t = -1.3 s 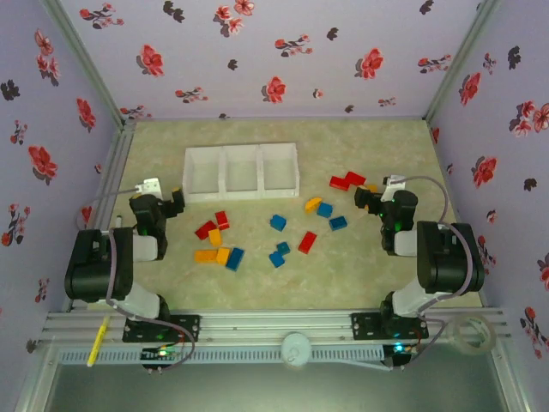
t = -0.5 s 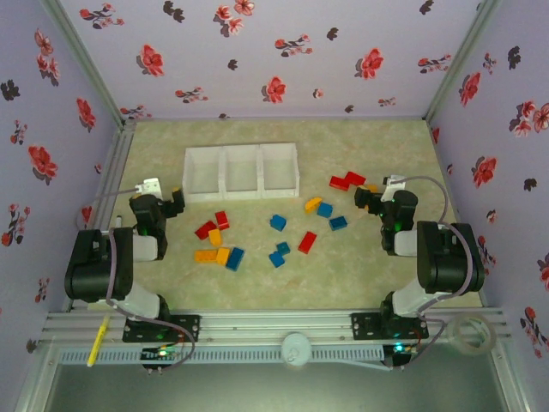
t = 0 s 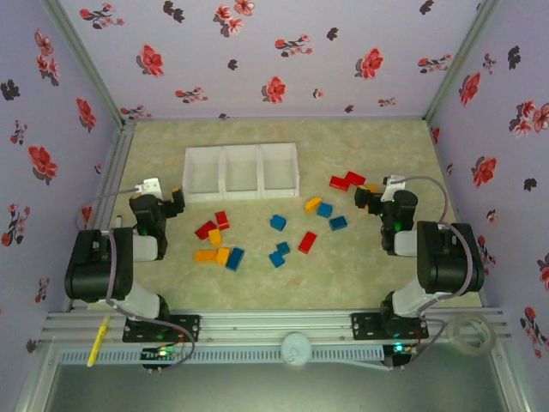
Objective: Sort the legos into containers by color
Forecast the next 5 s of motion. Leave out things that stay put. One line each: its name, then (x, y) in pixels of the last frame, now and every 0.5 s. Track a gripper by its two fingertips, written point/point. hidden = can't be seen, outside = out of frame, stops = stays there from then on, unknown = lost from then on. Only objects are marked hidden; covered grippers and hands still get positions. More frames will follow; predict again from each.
yellow lego brick: (215, 237) (215, 237) (215, 237) (215, 237) (215, 237) (215, 237) (216, 237) (217, 236) hidden (207, 165) (204, 171)
robot's left gripper: (145, 194)/(174, 189) (123, 166)/(155, 155) (129, 156)/(162, 142) (179, 186)/(210, 175) (203, 228)/(229, 218) (207, 236)/(226, 230) (210, 239)/(225, 235) (213, 238)/(222, 235) (212, 196)/(221, 195) (198, 166)/(207, 166) (198, 162)/(213, 162)
robot's right gripper: (363, 187)/(390, 190) (382, 154)/(413, 162) (381, 147)/(416, 154) (367, 155)/(399, 161) (334, 173)/(361, 173) (335, 176)/(359, 177) (336, 177)/(360, 178) (337, 178)/(359, 178) (338, 180)/(359, 181) (336, 187)/(357, 187) (330, 190)/(352, 189)

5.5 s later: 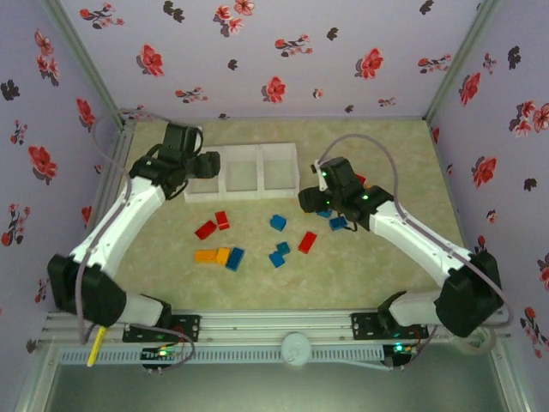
blue lego brick: (278, 222) hidden hidden hidden hidden hidden hidden hidden hidden (239, 165) (239, 165)
robot's left gripper: (191, 160)/(213, 160) (183, 174)/(206, 175) (182, 178)/(205, 178) (182, 178)/(205, 179) (182, 180)/(205, 180) (182, 180)/(205, 180) (181, 180)/(204, 181) (180, 184)/(202, 184) (182, 187)/(204, 188) (188, 193)/(209, 192) (193, 224)/(212, 221)
robot's right gripper: (305, 197)/(325, 192) (279, 220)/(295, 212) (273, 225)/(288, 217) (273, 224)/(285, 217) (274, 221)/(283, 216) (274, 212)/(281, 207) (256, 180)/(263, 177) (233, 166)/(246, 160) (256, 170)/(270, 164) (279, 174)/(294, 169) (290, 177)/(305, 173)

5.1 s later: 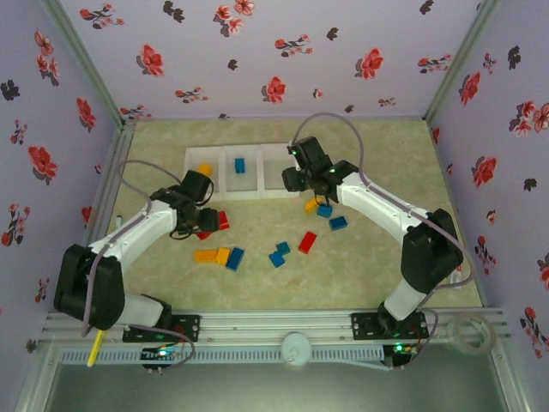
red lego brick: (205, 230) (205, 231) (205, 231) (204, 234) (206, 229) (215, 199) (249, 166) (271, 165) (282, 165) stops
robot's left gripper: (193, 227)/(212, 225) (194, 235)/(215, 234) (198, 226)/(214, 226) (197, 230)/(214, 230) (201, 234)/(210, 233) (209, 191)/(218, 190) (244, 155)/(253, 155) (269, 154)/(281, 155) (261, 156)/(277, 158) (222, 172)/(240, 175) (212, 178)/(231, 181)
robot's right gripper: (290, 177)/(306, 173) (291, 178)/(306, 174) (291, 178)/(306, 174) (292, 180)/(307, 175) (294, 180)/(309, 176) (304, 182)/(320, 179) (318, 189)/(334, 188) (327, 192)/(342, 191) (330, 191)/(345, 191) (331, 194)/(347, 194) (365, 192)/(379, 195)

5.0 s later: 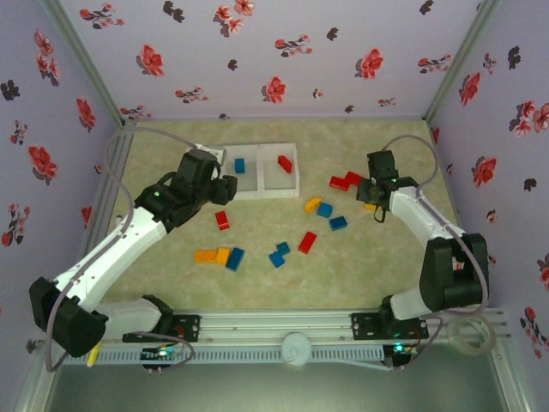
yellow lego brick: hidden hidden (370, 191) (370, 191) hidden hidden (214, 156) hidden hidden hidden hidden
robot's left gripper: (212, 178)/(231, 181) (208, 179)/(227, 183) (205, 181)/(224, 184) (205, 181)/(224, 185) (204, 178)/(223, 182) (198, 181)/(216, 184) (190, 181)/(207, 184) (188, 184)/(206, 186) (186, 185)/(208, 187) (190, 183)/(213, 185) (190, 197)/(211, 197)
robot's right gripper: (365, 192)/(379, 195) (366, 189)/(380, 192) (365, 190)/(376, 192) (366, 189)/(373, 190) (333, 159)/(340, 159) (262, 146)/(269, 145) (215, 155)/(221, 154) (203, 160)/(211, 159) (210, 165)/(223, 163) (275, 173)/(289, 168) (301, 187)/(316, 184)

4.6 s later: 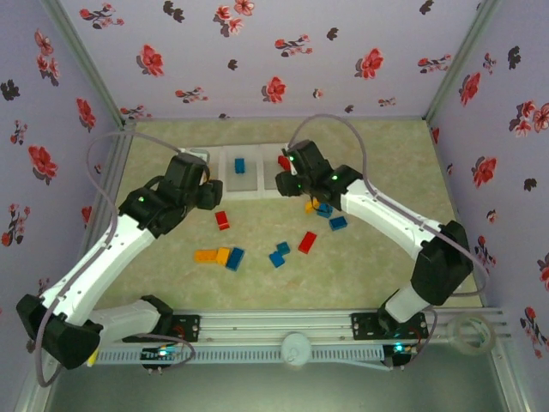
yellow lego brick: (223, 256) (223, 256) (223, 256) (223, 256) (222, 256) (222, 257) hidden hidden (210, 168) stops
robot's left gripper: (192, 183)/(214, 186) (190, 204)/(211, 203) (205, 242)/(224, 240) (217, 249)/(233, 249) (216, 254)/(231, 254) (217, 253)/(227, 253) (203, 214)/(213, 212) (187, 170)/(197, 168) (198, 156)/(209, 153) (193, 162)/(211, 158) (200, 178)/(220, 178)
robot's right gripper: (283, 180)/(298, 176) (301, 186)/(317, 184) (303, 186)/(318, 183) (303, 186)/(318, 184) (303, 186)/(318, 184) (304, 188)/(319, 186) (304, 188)/(319, 186) (304, 191)/(318, 188) (305, 193)/(319, 191) (307, 192)/(322, 190) (317, 191)/(333, 189)

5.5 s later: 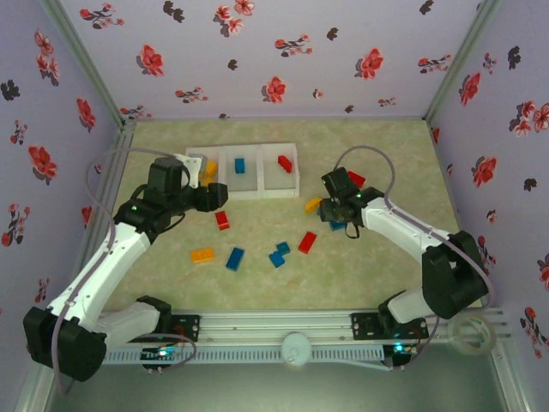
red lego brick: (354, 179) (354, 179) (354, 179) (355, 177) (357, 175) (343, 164) hidden hidden (272, 170) stops
robot's left gripper: (206, 187)/(225, 189) (206, 188)/(226, 190) (205, 188)/(224, 190) (204, 190)/(224, 192) (204, 190)/(224, 193) (203, 189)/(223, 192) (203, 189)/(222, 192) (201, 189)/(221, 192) (195, 200)/(216, 197) (194, 249)/(216, 241) (199, 266)/(221, 253)
robot's right gripper: (328, 211)/(344, 210) (347, 200)/(364, 203) (356, 186)/(374, 188) (351, 177)/(369, 178) (352, 176)/(361, 176) (344, 168)/(352, 168) (288, 162)/(296, 160) (272, 158)/(287, 156) (281, 162)/(296, 159) (285, 170)/(302, 167) (290, 176)/(307, 173)

